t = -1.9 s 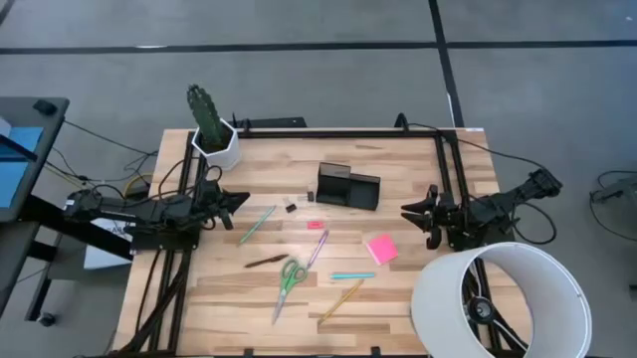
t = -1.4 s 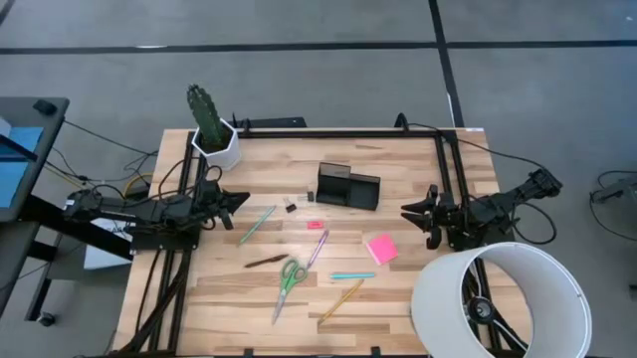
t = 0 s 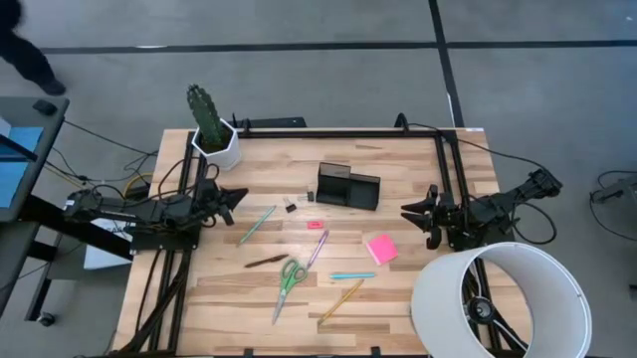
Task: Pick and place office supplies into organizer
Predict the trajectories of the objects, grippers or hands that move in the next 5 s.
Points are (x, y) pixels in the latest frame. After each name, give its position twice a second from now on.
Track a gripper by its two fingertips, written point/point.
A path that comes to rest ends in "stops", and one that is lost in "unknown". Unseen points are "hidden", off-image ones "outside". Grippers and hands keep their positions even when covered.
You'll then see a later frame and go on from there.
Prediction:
robot's left gripper: (249, 190)/(249, 190) (249, 190)/(249, 190) (262, 189)/(262, 189) (282, 245)/(282, 246) (287, 256)/(287, 264) (292, 253)/(291, 261) (292, 256)/(292, 264) (292, 257)/(292, 264) (292, 258)/(292, 259) (315, 189)/(315, 189) (327, 118)/(327, 118)
robot's right gripper: (401, 213)/(401, 207) (401, 213)/(401, 207) (401, 211)/(401, 206) (418, 194)/(417, 189) (398, 191)/(398, 186) (364, 208)/(365, 203) (350, 195)/(351, 189) (337, 201)/(339, 196) (339, 201)/(340, 195) (359, 207)/(357, 200) (361, 214)/(358, 207)

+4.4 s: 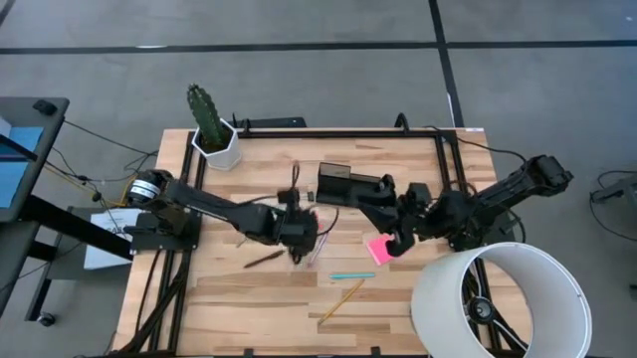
green-handled scissors: hidden hidden hidden hidden (291, 170) (290, 169) (291, 172) (290, 170) (289, 168) (290, 160) (311, 145)
robot's left gripper: (310, 212)/(310, 212) (327, 127)/(327, 127) (319, 156)/(319, 156) (286, 162)/(286, 162) (296, 161)/(297, 161) (299, 160)/(305, 167) (298, 157)/(304, 161) (298, 158)/(304, 162) (303, 160)/(305, 162) (305, 172)/(305, 172) (327, 128)/(327, 128)
robot's right gripper: (359, 204)/(357, 197) (360, 213)/(358, 205) (363, 214)/(361, 206) (359, 209)/(357, 202) (359, 212)/(358, 204) (360, 217)/(358, 209) (360, 217)/(358, 209) (358, 212)/(356, 204) (358, 213)/(356, 205) (359, 215)/(357, 207) (361, 218)/(358, 210)

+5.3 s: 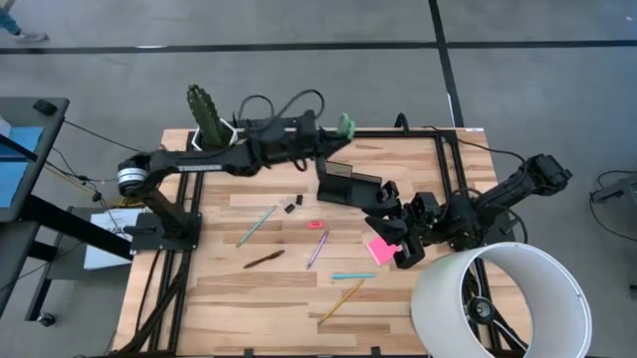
green-handled scissors: (335, 140) (353, 153) (351, 165) (350, 170) stops
robot's left gripper: (351, 138)/(351, 138) (367, 151)/(367, 151) (364, 167)/(364, 168) (362, 173)/(363, 175) (362, 166)/(363, 168) (344, 180)/(345, 182) (324, 173)/(325, 176) (258, 223)/(258, 225) (230, 248)/(232, 257) (212, 236)/(217, 244) (226, 247)/(233, 252)
robot's right gripper: (366, 217)/(363, 209) (380, 241)/(377, 231) (382, 243)/(379, 233) (382, 243)/(379, 233) (382, 243)/(379, 234) (382, 243)/(379, 234) (379, 243)/(376, 234) (358, 228)/(356, 220) (357, 233)/(355, 225) (358, 233)/(355, 225) (355, 227)/(353, 219)

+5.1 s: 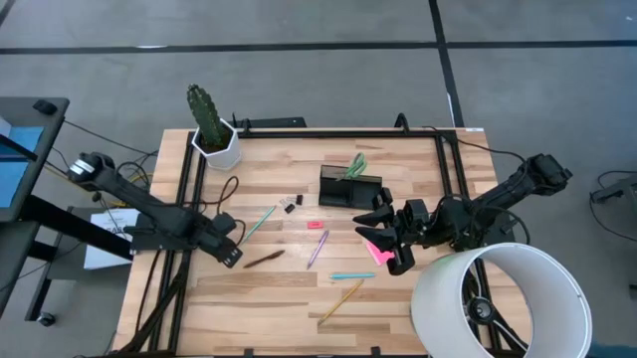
mint green pen: (257, 226) (257, 226) (257, 226) (257, 226) (262, 226) (278, 221) (291, 198) (313, 181) (324, 169) (327, 168) (335, 172)
robot's left gripper: (228, 244)/(233, 250) (231, 246)/(235, 252) (235, 245)/(240, 251) (237, 245)/(240, 249) (240, 246)/(240, 246) (257, 245)/(257, 245) (265, 204)/(265, 204) (287, 175)/(287, 175) (297, 167)/(297, 167) (296, 163)/(296, 163) (298, 161)/(298, 161)
robot's right gripper: (355, 227)/(353, 219) (355, 227)/(353, 219) (355, 227)/(353, 219) (355, 227)/(353, 219) (351, 232)/(350, 223) (333, 241)/(332, 233) (369, 219)/(367, 209) (365, 230)/(361, 221) (378, 242)/(373, 232) stops

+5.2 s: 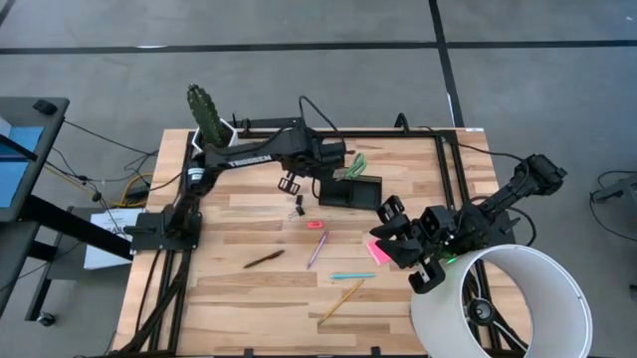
robot's left gripper: (300, 163)/(300, 163) (309, 164)/(308, 167) (307, 164)/(304, 175) (294, 198)/(293, 208) (242, 204)/(247, 212) (241, 242)/(243, 249) (270, 243)/(273, 250) (279, 247)/(282, 254) stops
robot's right gripper: (377, 242)/(372, 233) (375, 244)/(371, 234) (375, 244)/(371, 234) (375, 249)/(370, 239) (359, 236)/(356, 227) (347, 235)/(344, 227) stops

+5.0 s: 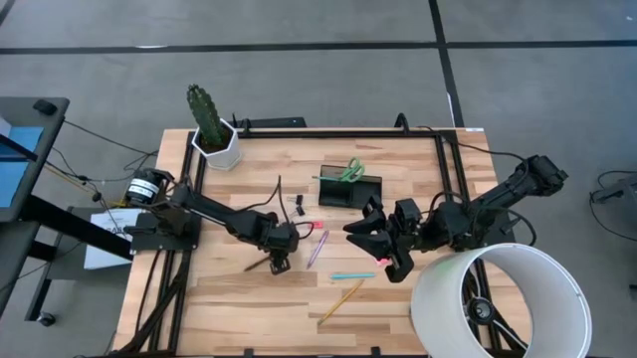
brown pen: (264, 261) hidden hidden (255, 276) hidden hidden hidden hidden hidden hidden hidden
robot's left gripper: (283, 247)/(285, 254) (281, 248)/(283, 256) (257, 253)/(258, 261) (250, 266)/(251, 274) (251, 270)/(251, 271) (269, 215)/(269, 215) (295, 151)/(294, 152) (299, 146)/(298, 146) (305, 148)/(304, 148) (316, 150)/(312, 152) (319, 151)/(312, 155)
robot's right gripper: (347, 236)/(344, 228) (346, 237)/(343, 229) (346, 237)/(343, 229) (346, 236)/(343, 229) (346, 237)/(343, 229) (346, 237)/(343, 230) (353, 246)/(349, 239) (352, 246)/(348, 239) (348, 244)/(345, 236) (345, 249)/(343, 242) (345, 250)/(342, 242)

